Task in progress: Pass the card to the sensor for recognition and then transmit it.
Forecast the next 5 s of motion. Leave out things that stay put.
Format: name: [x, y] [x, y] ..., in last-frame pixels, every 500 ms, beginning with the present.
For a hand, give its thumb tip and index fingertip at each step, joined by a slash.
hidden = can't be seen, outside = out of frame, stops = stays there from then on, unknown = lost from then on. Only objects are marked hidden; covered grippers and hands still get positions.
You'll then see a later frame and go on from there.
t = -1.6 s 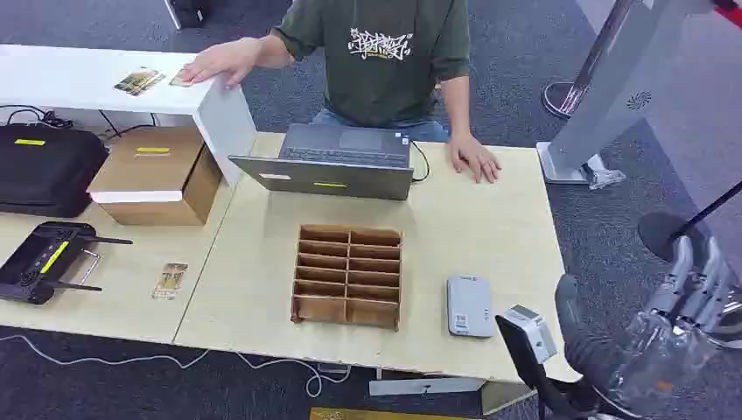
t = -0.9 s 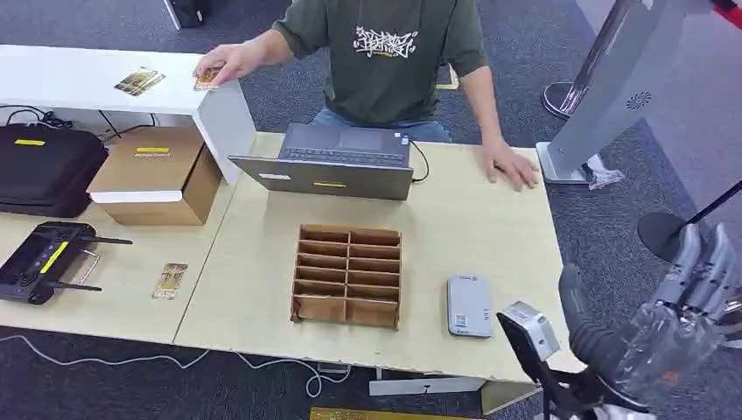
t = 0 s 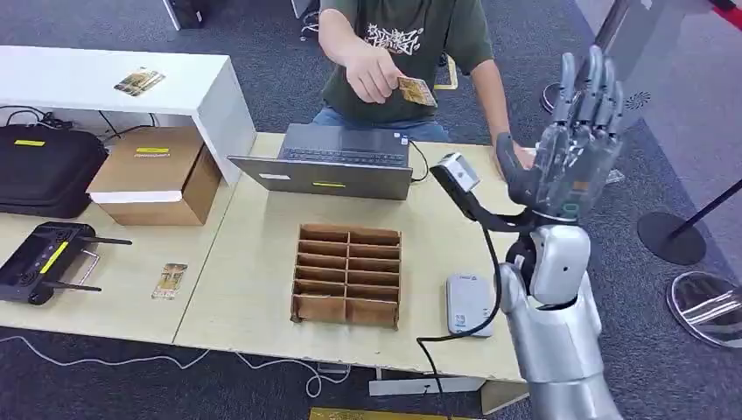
gold printed card: [417, 92] [430, 91] [443, 90] [456, 89] [463, 86] [467, 77] [468, 76] [465, 81] [470, 92] [489, 100] [522, 147]
robot hand: [503, 136]/[568, 55] [492, 123]/[539, 39] [481, 109]/[510, 24] [470, 96]/[481, 8] [475, 93]/[485, 28] [479, 84]/[485, 56] [478, 81]/[484, 62] [479, 83]/[485, 65] [492, 95]/[495, 79] [510, 103]/[515, 89] [541, 155]/[545, 140]
human hand on the left: [403, 80]/[393, 91] [415, 82]/[404, 92] [426, 83]/[415, 94] [437, 85]/[427, 96] [446, 83]/[437, 95] [452, 77]/[445, 89] [420, 72]/[412, 83] [262, 63]/[252, 72] [211, 60]/[208, 69] [198, 49]/[205, 61] [194, 45]/[201, 61]

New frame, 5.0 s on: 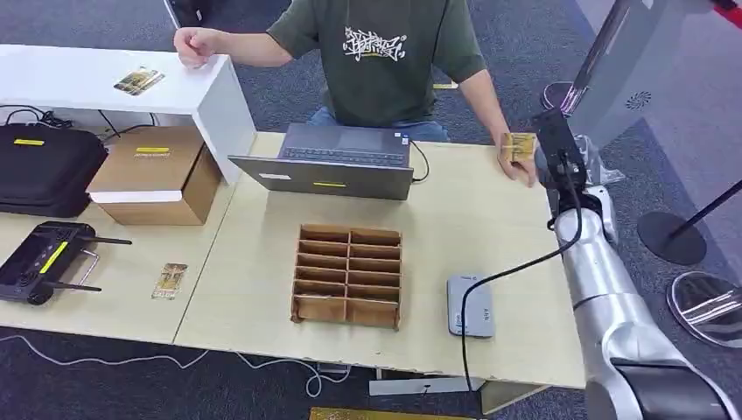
gold printed card: [522, 147] [512, 200] [503, 247] [498, 275] [496, 286] [493, 293] [489, 298] [497, 269] [510, 233] [493, 164] [463, 127]
robot hand: [541, 155]/[545, 140] [531, 208]/[535, 195] [521, 255]/[525, 243] [517, 284]/[520, 272] [515, 294]/[519, 283] [512, 300]/[517, 290] [508, 306]/[512, 296] [517, 278]/[521, 267] [529, 245]/[534, 233] [510, 169]/[517, 157] [477, 131]/[482, 116]
human hand on the left: [194, 45]/[201, 61] [194, 45]/[201, 61] [194, 44]/[201, 60] [206, 49]/[208, 62] [227, 60]/[219, 63] [231, 66]/[218, 63] [232, 67]/[217, 63] [232, 67]/[217, 63] [232, 67]/[217, 63] [347, 84]/[350, 94] [383, 86]/[382, 97]
human hand on the right: [512, 178]/[531, 186] [514, 177]/[531, 185] [513, 175]/[528, 183] [496, 162]/[510, 172] [470, 144]/[483, 156] [461, 143]/[474, 153] [460, 143]/[473, 152] [460, 143]/[473, 152] [460, 143]/[473, 152] [437, 147]/[442, 155] [432, 144]/[438, 153]

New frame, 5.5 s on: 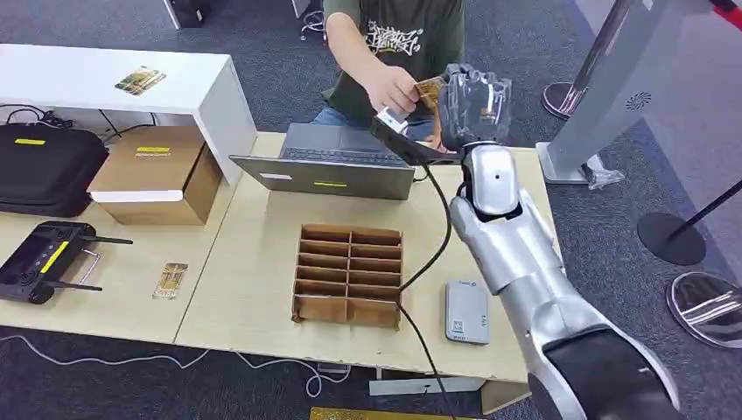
gold printed card: [434, 91] [427, 91] [404, 84] [233, 57] [193, 65] [193, 72] stops
robot hand: [444, 92]/[448, 75] [437, 92]/[441, 74] [427, 110]/[435, 47] [422, 122]/[433, 44] [424, 129]/[438, 50] [426, 135]/[443, 56] [433, 142]/[456, 63] [441, 150]/[472, 71] [452, 195]/[490, 125] [473, 238]/[523, 175] [479, 261]/[529, 200]
human hand on the left: [419, 88]/[414, 100] [413, 86]/[407, 99] [391, 80]/[386, 94] [230, 43]/[219, 50] [201, 53]/[188, 60] [218, 71]/[200, 79] stops

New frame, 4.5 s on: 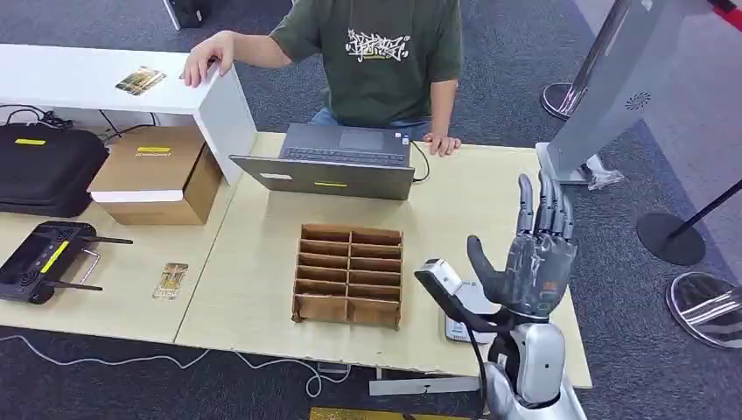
robot hand: [473, 238]/[523, 175] [479, 261]/[529, 200] [485, 284]/[534, 225] [475, 303]/[523, 242] [453, 321]/[496, 260] [433, 336]/[468, 272] [411, 337]/[432, 271] [391, 337]/[400, 271] [373, 328]/[373, 261] [360, 320]/[357, 252] [353, 318]/[347, 249]

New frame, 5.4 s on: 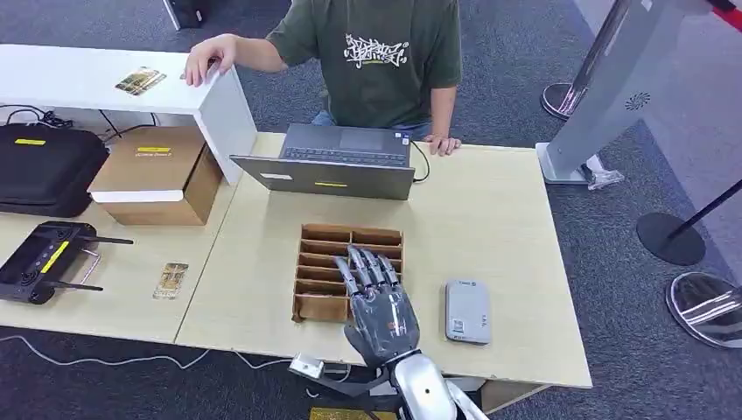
robot hand: [349, 328]/[339, 258] [335, 334]/[322, 267] [329, 329]/[318, 262] [333, 327]/[320, 261] [349, 320]/[339, 255] [367, 320]/[362, 255] [383, 326]/[381, 259] [388, 329]/[389, 262] [379, 329]/[377, 263] [370, 329]/[366, 263] [369, 327]/[364, 261]

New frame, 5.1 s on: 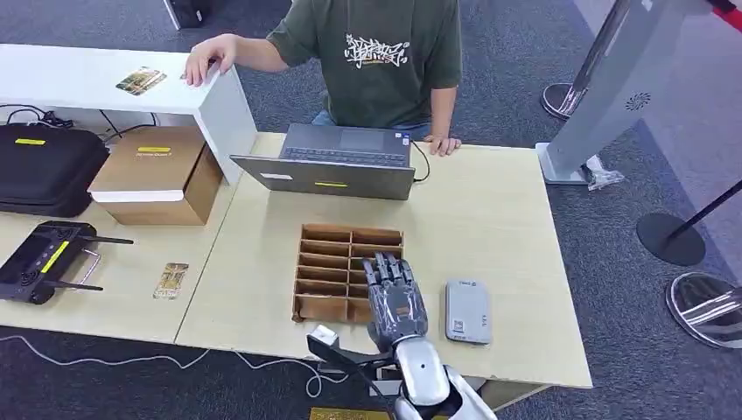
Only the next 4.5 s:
brown card: [373, 305] [373, 305] [373, 305] [373, 305] [373, 305] [373, 305] [373, 305] [382, 302] [386, 295] [397, 273]
robot hand: [372, 326]/[366, 260] [386, 325]/[381, 260] [394, 328]/[392, 261] [387, 329]/[385, 266] [385, 328]/[381, 265] [385, 328]/[381, 265] [386, 319]/[380, 281] [385, 310]/[378, 294] [387, 303]/[379, 289] [393, 281]/[388, 265]

